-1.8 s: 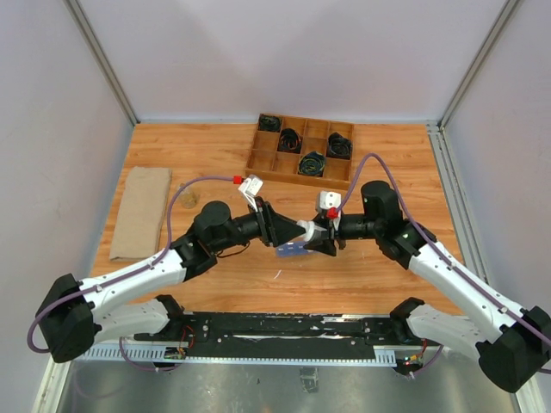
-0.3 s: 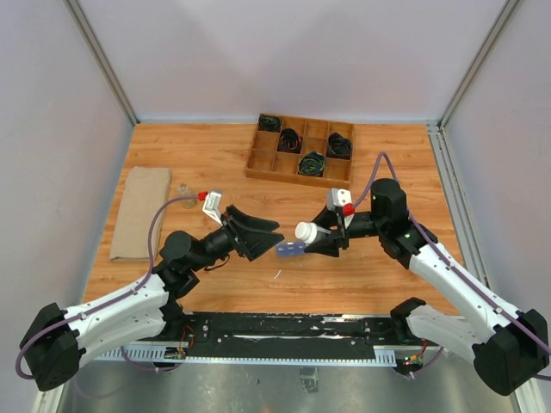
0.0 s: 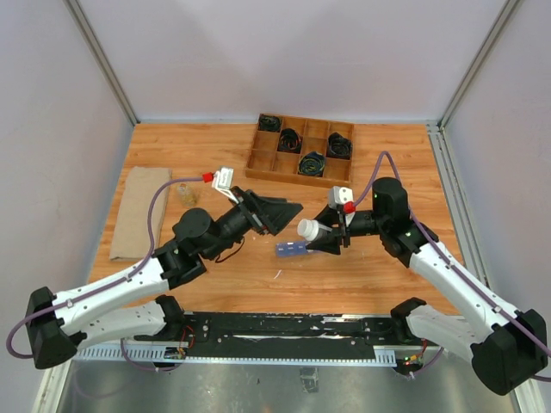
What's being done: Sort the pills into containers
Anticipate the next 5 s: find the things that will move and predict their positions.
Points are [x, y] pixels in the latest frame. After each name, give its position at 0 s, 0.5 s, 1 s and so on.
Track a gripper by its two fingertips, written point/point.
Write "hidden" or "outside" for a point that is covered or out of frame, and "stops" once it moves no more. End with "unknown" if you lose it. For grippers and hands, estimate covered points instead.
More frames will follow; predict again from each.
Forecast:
robot's left gripper: [285, 200]/[300, 203] [284, 213]/[302, 216] [296, 223]/[309, 225] [300, 226]/[310, 228] [298, 225]/[311, 228] [297, 223]/[310, 227] [300, 225]/[308, 227] [300, 231]/[306, 241] [300, 234]/[304, 249] [294, 223]/[303, 259] [287, 226]/[295, 242]

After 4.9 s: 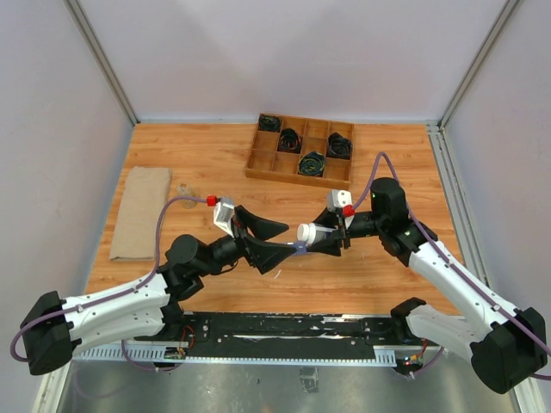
robot's left gripper: [288, 226]/[296, 245] [293, 225]/[303, 229] [293, 224]/[307, 225] [301, 228]/[309, 229] [303, 228]/[310, 231] [304, 228]/[310, 240] [305, 228]/[309, 241] [302, 223]/[310, 248] [284, 217]/[293, 236] [293, 223]/[307, 231] [295, 220]/[312, 223]

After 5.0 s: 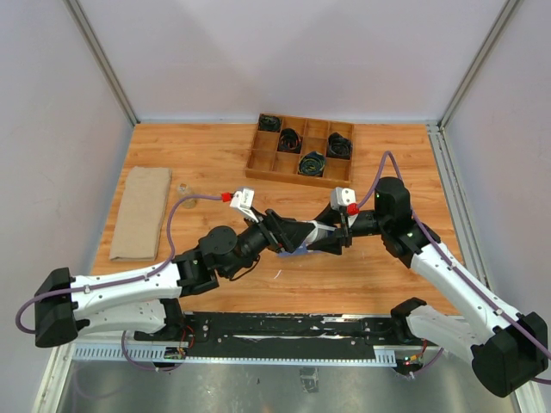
robot's left gripper: [295, 220]/[313, 223] [299, 222]/[313, 224] [303, 224]/[312, 225] [305, 224]/[313, 229] [308, 220]/[312, 233] [310, 213]/[313, 243] [286, 201]/[294, 229] [292, 224]/[302, 228] [296, 218]/[312, 217] [301, 221]/[313, 220] [306, 223]/[314, 223]

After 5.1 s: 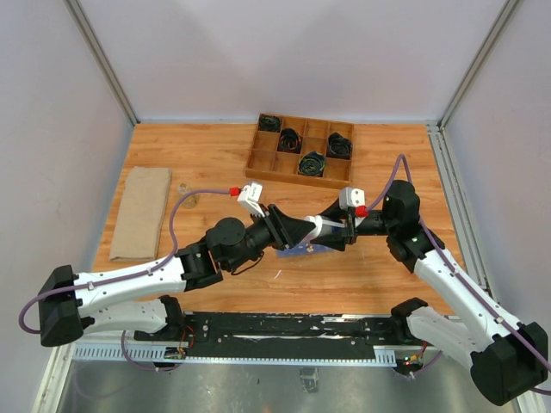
robot's left gripper: [306, 223]/[314, 224] [307, 223]/[311, 233] [308, 221]/[310, 234] [286, 213]/[290, 242] [282, 221]/[286, 234] [297, 215]/[314, 215] [303, 222]/[319, 223] [308, 224]/[318, 224] [309, 224]/[317, 228] [300, 224]/[311, 240] [288, 212]/[303, 227]

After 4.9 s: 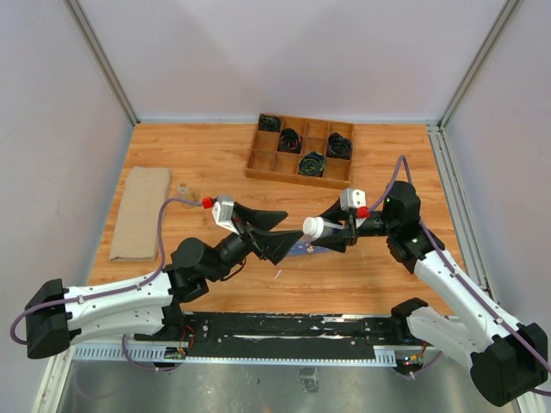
white pill bottle: [321, 228] [322, 228] [314, 226] [297, 223] hidden hidden [220, 175] stops
robot's left gripper: [287, 213]/[302, 229] [301, 216]/[319, 222] [308, 219]/[318, 222] [292, 216]/[303, 219] [219, 208]/[232, 206] [207, 180]/[219, 177] [209, 167]/[232, 162] [273, 229]/[284, 253] [283, 239]/[289, 266] [291, 230]/[297, 255] [289, 239]/[295, 260]
robot's right gripper: [311, 241]/[310, 221] [311, 241]/[310, 221] [311, 240]/[311, 221] [311, 250]/[311, 214] [312, 250]/[312, 215] [312, 250]/[312, 215] [312, 246]/[314, 213] [322, 218]/[332, 196] [324, 220]/[333, 199] [324, 221]/[332, 210] [321, 224]/[329, 214]

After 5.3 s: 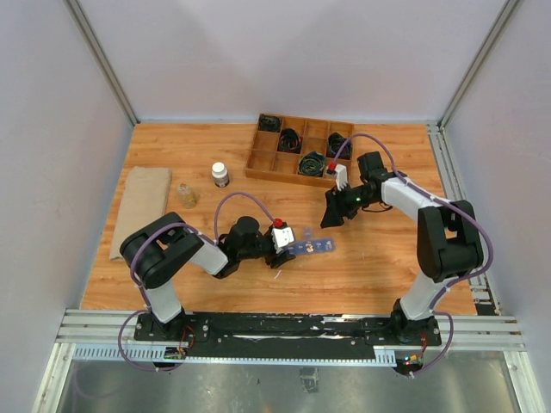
robot's left gripper: [291, 239]/[296, 257] [294, 243]/[297, 256] [295, 246]/[298, 258] [297, 245]/[299, 258] [297, 245]/[300, 257] [298, 245]/[300, 257] [298, 244]/[300, 257] [298, 244]/[301, 257] [299, 244]/[301, 256] [298, 242]/[302, 257] [294, 228]/[304, 254]
robot's right gripper: [321, 225]/[329, 218] [319, 224]/[321, 224] [312, 230]/[313, 229] [310, 232]/[310, 231] [311, 243]/[311, 242] [314, 245]/[314, 244] [313, 241]/[313, 241] [312, 247]/[312, 246] [315, 251]/[315, 250] [313, 243]/[313, 239] [320, 232]/[322, 218]

